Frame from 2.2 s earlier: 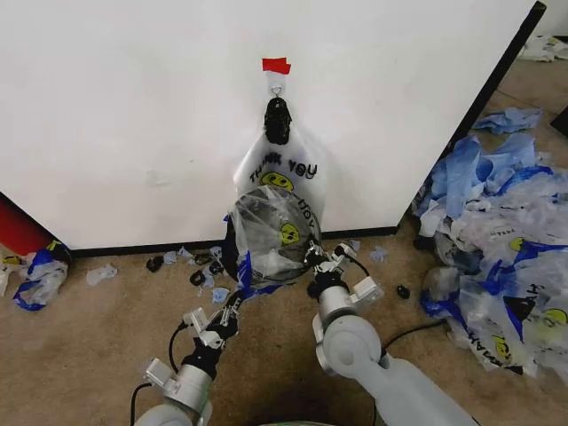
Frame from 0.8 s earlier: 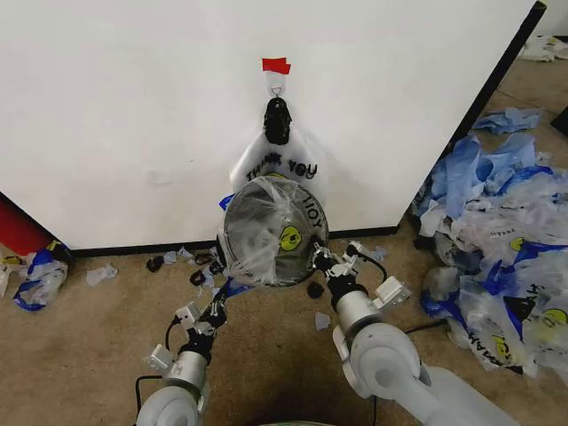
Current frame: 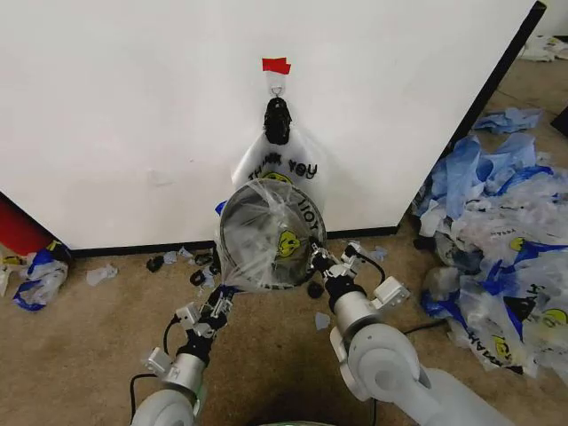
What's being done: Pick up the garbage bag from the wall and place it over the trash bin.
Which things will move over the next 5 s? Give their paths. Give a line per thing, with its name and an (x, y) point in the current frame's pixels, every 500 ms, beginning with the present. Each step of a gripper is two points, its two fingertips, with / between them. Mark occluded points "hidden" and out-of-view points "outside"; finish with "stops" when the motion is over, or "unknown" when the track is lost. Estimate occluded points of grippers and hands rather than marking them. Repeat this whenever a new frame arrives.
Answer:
clear smiley plastic bag with blue handles: (271, 235) (271, 241) (275, 241) (287, 245) (280, 248) (269, 250) (258, 251) (249, 254) (240, 257) (234, 266) (231, 276)
black round trash bin: (270, 235) (271, 238) (275, 238) (287, 242) (280, 245) (270, 246) (261, 246) (252, 247) (244, 250) (237, 259) (233, 268)
robot's left gripper: (221, 287)/(233, 283) (227, 301)/(252, 296) (199, 307)/(227, 299) (182, 275)/(212, 266) (227, 250)/(251, 248) (259, 264)/(263, 263) (255, 259)/(255, 259) (252, 252)/(252, 252) (259, 255)/(259, 255) (265, 255)/(265, 255) (256, 244)/(256, 244)
robot's right gripper: (313, 238)/(313, 238) (314, 238)/(314, 238) (317, 235)/(317, 234) (331, 227)/(330, 227) (330, 223)/(329, 223) (306, 225)/(306, 225) (292, 226)/(292, 227) (287, 227)/(287, 227) (275, 230)/(275, 230) (269, 237)/(268, 237) (269, 245)/(269, 246)

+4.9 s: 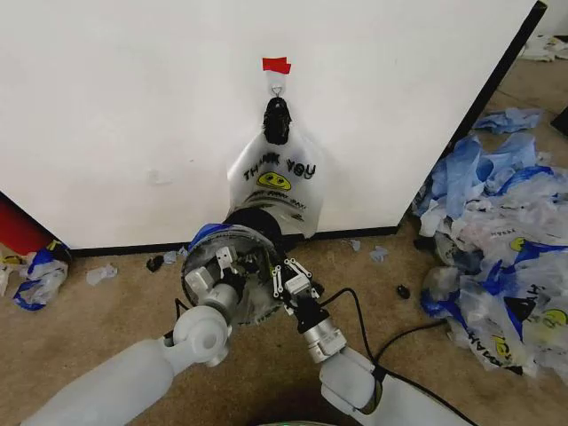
clear smiley plastic bag with blue handles: (232, 274) (226, 285) (226, 285) (223, 288) (220, 291) (220, 292) (221, 290) (222, 287) (228, 282) (241, 273) (263, 288)
black round trash bin: (234, 266) (230, 277) (229, 276) (226, 279) (224, 282) (223, 282) (224, 282) (224, 283) (229, 280) (242, 271) (264, 285)
robot's left gripper: (258, 246)/(258, 246) (252, 242)/(252, 241) (256, 269)/(256, 269) (257, 258)/(257, 258) (251, 247)/(251, 247) (257, 274)/(257, 274) (250, 244)/(251, 244) (254, 261)/(254, 261) (246, 259)/(247, 259) (237, 251)/(237, 251) (206, 206)/(206, 206)
robot's right gripper: (270, 244)/(269, 245) (265, 254)/(264, 254) (264, 251)/(264, 252) (260, 255)/(259, 255) (258, 258)/(257, 258) (257, 258)/(257, 258) (257, 259)/(257, 260) (256, 259)/(256, 260) (267, 253)/(266, 253) (281, 247)/(280, 247) (306, 271)/(306, 271)

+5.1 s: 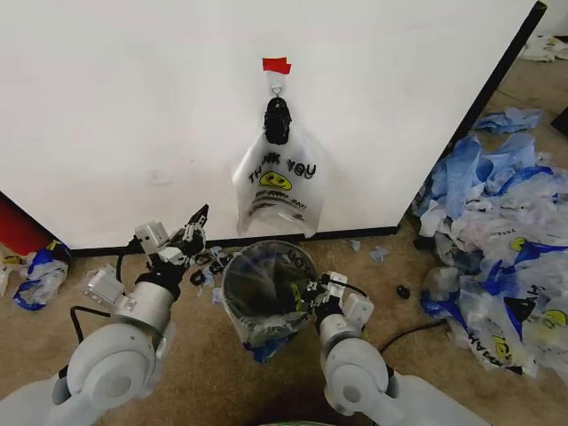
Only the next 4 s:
robot's left gripper: (206, 208)/(206, 208) (214, 224)/(214, 224) (218, 230)/(218, 230) (217, 233)/(218, 233) (213, 223)/(213, 223) (171, 206)/(188, 206) (160, 230)/(197, 224) (152, 226)/(189, 218) (154, 228)/(192, 222)
robot's right gripper: (311, 274)/(310, 274) (308, 276)/(307, 276) (310, 282)/(300, 278) (325, 286)/(298, 277) (335, 259)/(302, 255) (426, 201)/(382, 203) (504, 241)/(451, 236) (496, 252)/(443, 248) (488, 249)/(437, 246)

